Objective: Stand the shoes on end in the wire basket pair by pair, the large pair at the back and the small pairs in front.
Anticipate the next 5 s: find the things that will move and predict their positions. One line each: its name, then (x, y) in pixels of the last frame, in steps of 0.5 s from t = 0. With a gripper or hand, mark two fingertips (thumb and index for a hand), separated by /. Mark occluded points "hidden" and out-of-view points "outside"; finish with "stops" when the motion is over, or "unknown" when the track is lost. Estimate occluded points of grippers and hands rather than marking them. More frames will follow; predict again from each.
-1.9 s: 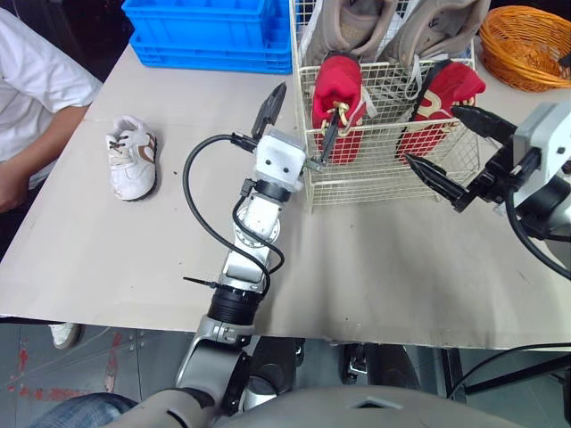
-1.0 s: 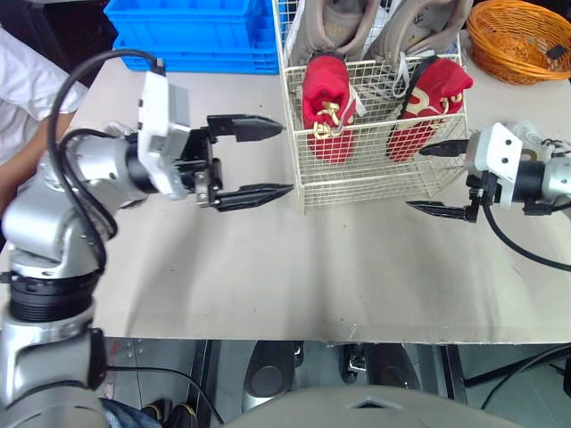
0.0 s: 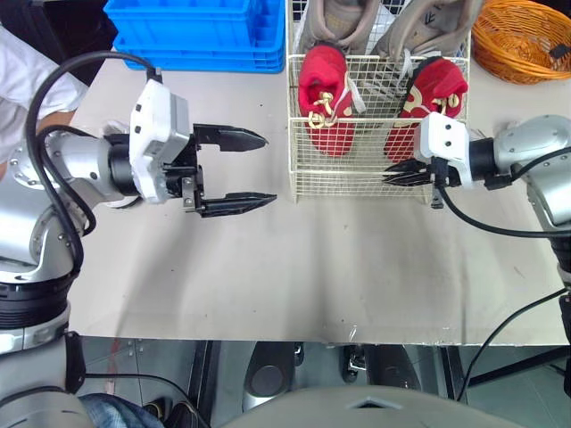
white sneaker with brown logo: hidden (542, 155) (538, 155) (541, 155) (542, 148) (568, 31) (385, 85) (353, 166) (354, 146) (355, 126) (355, 111)
left gripper: (268, 143)/(277, 196) (279, 149)/(285, 203) (313, 127)/(323, 183) (321, 124)/(335, 175) (328, 125)/(342, 176) (327, 119)/(338, 170) (289, 106)/(294, 158) (298, 134)/(300, 184) (310, 134)/(315, 172) (322, 135)/(330, 160) (332, 136)/(342, 151)
right gripper: (384, 170)/(382, 180) (406, 139)/(397, 183) (540, 150)/(548, 160) (552, 154)/(543, 168) (561, 145)/(555, 164) (560, 22)/(553, 46) (445, 86)/(446, 112) (389, 142)/(391, 149) (396, 131)/(390, 141) (402, 119)/(388, 134) (404, 110)/(386, 124)

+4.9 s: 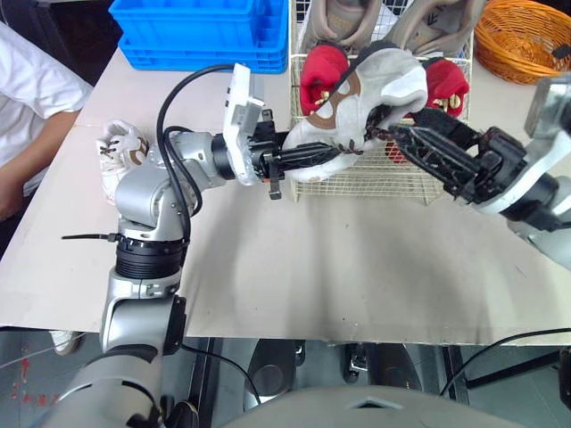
white sneaker with brown logo: (356, 111) (352, 111) (374, 117) (402, 124) (431, 132) (439, 137) (443, 141) (443, 141) (443, 141) (443, 141) (438, 141)
left gripper: (332, 136)/(342, 151) (331, 136)/(341, 151) (329, 133)/(338, 157) (326, 128)/(334, 165) (323, 124)/(331, 172) (310, 125)/(319, 173) (294, 128)/(306, 173) (199, 105)/(228, 128) (80, 110)/(114, 113) (100, 131)/(113, 135) (103, 156)/(108, 161)
right gripper: (408, 111)/(387, 128) (390, 107)/(383, 112) (408, 112)/(403, 115) (435, 118)/(429, 124) (461, 125)/(455, 132) (488, 142)/(468, 149) (516, 162)/(478, 168) (435, 168)/(404, 218) (389, 185)/(366, 247) (386, 188)/(364, 248) (383, 188)/(360, 249)

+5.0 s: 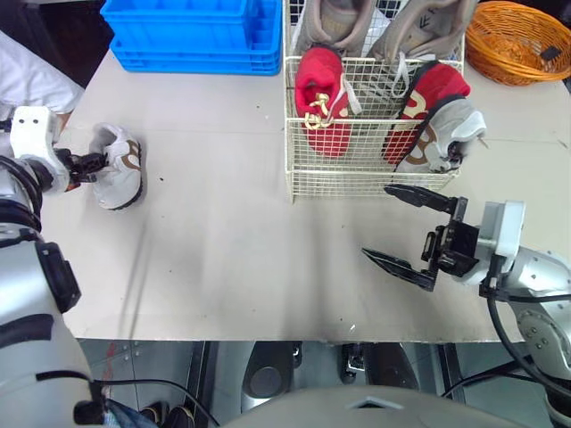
white sneaker with brown logo: (117, 167) (110, 172) (77, 78) (212, 39) (261, 59) (288, 93) (311, 123) (321, 135) (328, 144) stops
left gripper: (103, 156)/(108, 161) (96, 162)/(100, 167) (55, 69)/(62, 78) (174, 11)/(186, 13) (227, 37)/(238, 38) (264, 84)/(272, 86) (293, 125)/(302, 130) (292, 145)/(315, 161) (287, 162)/(322, 186) (250, 180)/(280, 207) (219, 194)/(248, 215)
right gripper: (383, 188)/(360, 249) (383, 186)/(360, 247) (387, 177)/(366, 236) (399, 163)/(376, 221) (411, 156)/(384, 212) (422, 150)/(392, 203) (432, 146)/(398, 197) (432, 149)/(397, 198) (433, 155)/(398, 203) (468, 192)/(436, 231) (495, 216)/(465, 249)
human hand: outside outside outside (0, 202)/(1, 213) (0, 205)/(2, 217) (1, 209)/(3, 221) stops

